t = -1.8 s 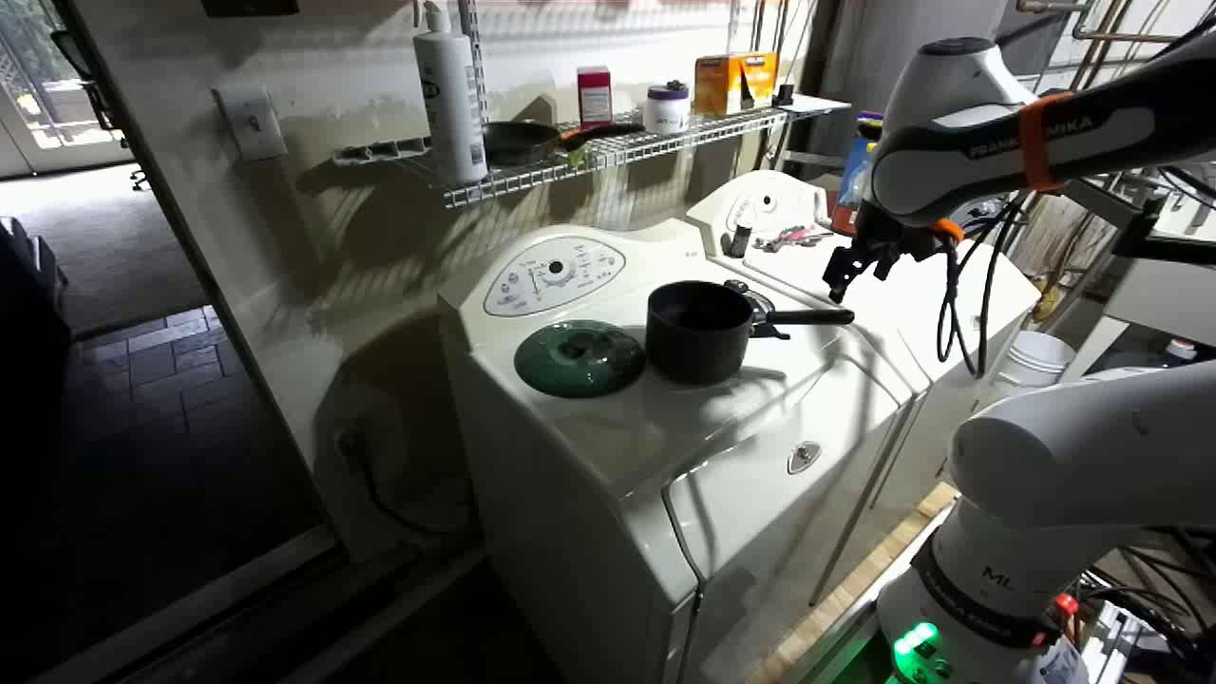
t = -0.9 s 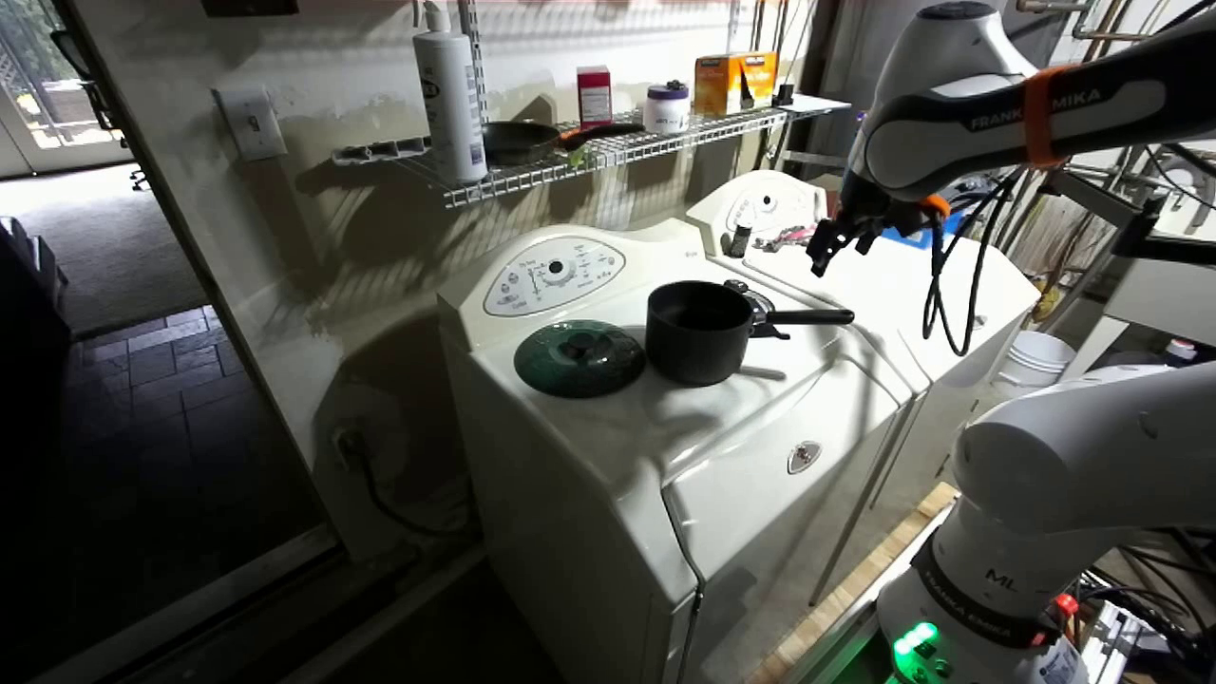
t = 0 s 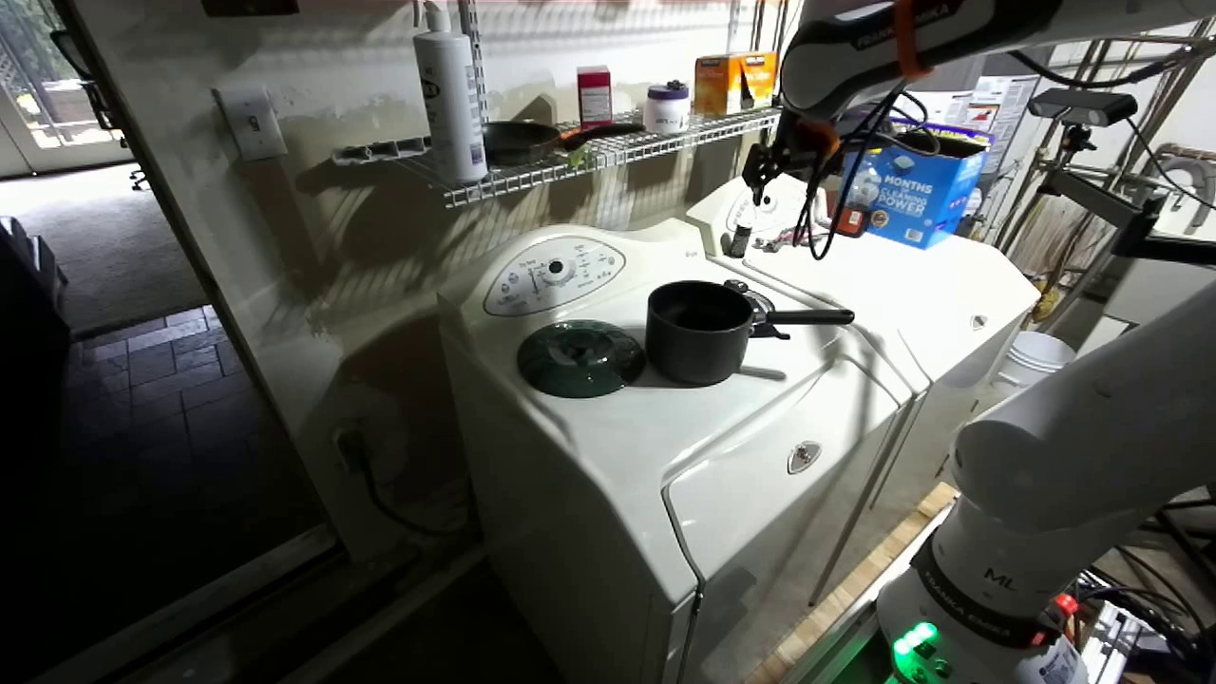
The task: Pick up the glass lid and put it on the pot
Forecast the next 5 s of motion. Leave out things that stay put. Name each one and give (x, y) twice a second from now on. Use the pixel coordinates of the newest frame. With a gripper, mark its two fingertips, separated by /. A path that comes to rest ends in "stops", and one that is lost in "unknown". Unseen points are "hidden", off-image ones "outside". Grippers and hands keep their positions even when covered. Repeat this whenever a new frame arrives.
gripper: (809, 194)/(760, 202) (809, 199)/(760, 208) (807, 217)/(759, 225) (781, 269)/(737, 273) (768, 273)/(726, 272) (773, 274)/(731, 271) (772, 280)/(731, 277) (770, 284)/(729, 282) (763, 290)/(725, 288) stops

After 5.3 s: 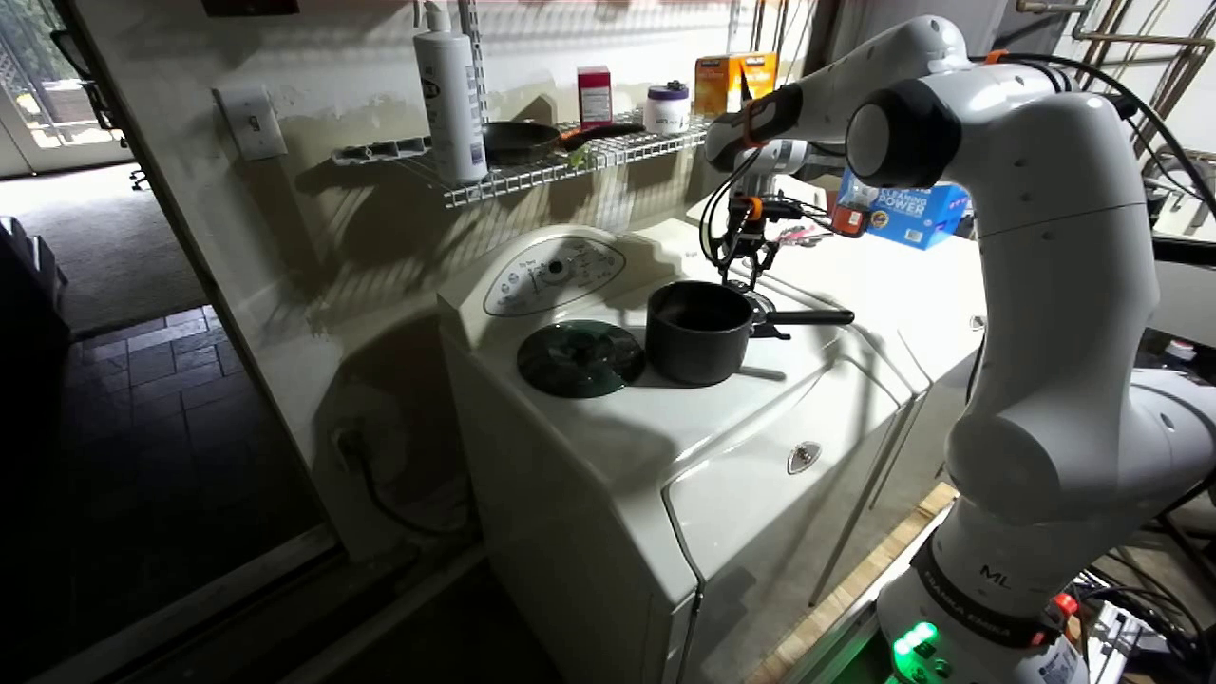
glass lid with black knob: (733, 306) (733, 306) (733, 304) (728, 292) (729, 282) (732, 261) (733, 239) (732, 246) (730, 262) (727, 276) (724, 291)
gripper: (752, 288)/(727, 288) (752, 288)/(727, 288) (751, 286)/(726, 285) (749, 275)/(724, 275) (750, 264)/(725, 266) (751, 243)/(725, 245) (754, 218)/(728, 221) (757, 222)/(730, 226) (747, 245)/(721, 251) (746, 258)/(721, 265) (746, 267)/(722, 275)

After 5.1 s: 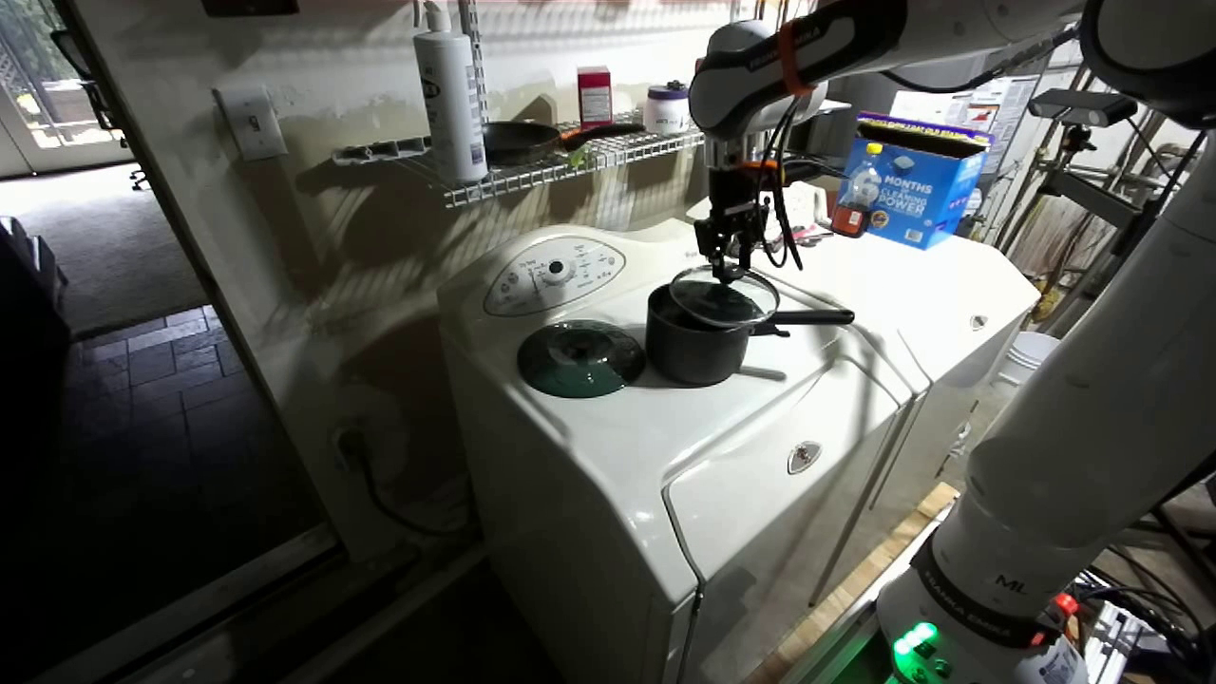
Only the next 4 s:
gripper: (745, 267)/(722, 276) (737, 268)/(715, 277) (735, 267)/(712, 276) (733, 267)/(711, 277) (730, 268)/(708, 278) (724, 270)/(702, 279) (722, 272)/(699, 282) (726, 256)/(691, 271) (735, 248)/(699, 262)

